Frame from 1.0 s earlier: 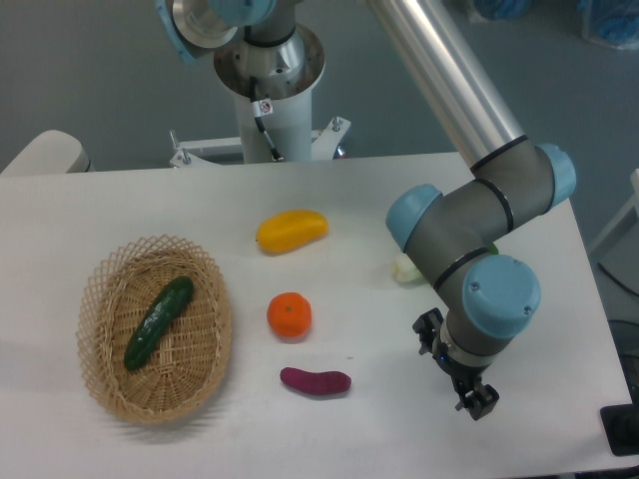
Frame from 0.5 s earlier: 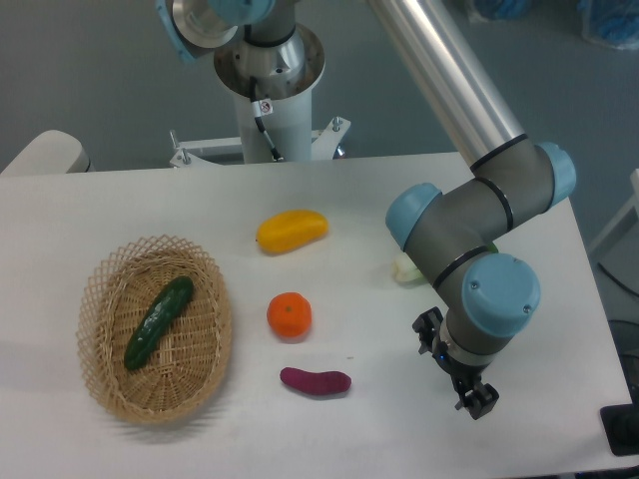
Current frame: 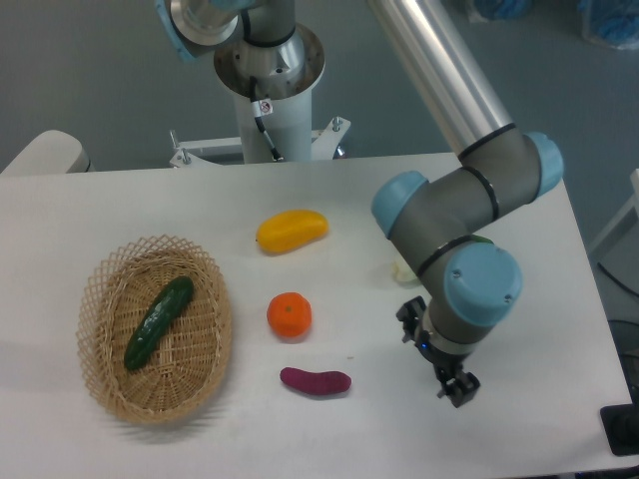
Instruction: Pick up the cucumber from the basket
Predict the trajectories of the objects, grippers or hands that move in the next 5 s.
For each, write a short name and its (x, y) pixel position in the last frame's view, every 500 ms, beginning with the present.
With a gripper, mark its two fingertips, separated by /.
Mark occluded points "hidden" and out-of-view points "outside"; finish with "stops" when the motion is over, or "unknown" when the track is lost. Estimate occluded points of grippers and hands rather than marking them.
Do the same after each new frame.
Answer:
green cucumber: (159, 323) (159, 323) (159, 323) (159, 323) (158, 323) (158, 322) (179, 329) (210, 338) (247, 348) (330, 367) (393, 383)
gripper: (448, 395)/(415, 344) (386, 381)/(352, 333) (302, 355)/(268, 310) (221, 326)/(187, 285) (182, 316)/(145, 281) (169, 325)/(136, 300) (162, 323)/(154, 319) (178, 334)/(172, 330) (249, 348)/(242, 343) (336, 370)/(328, 364) (405, 389)/(397, 381)

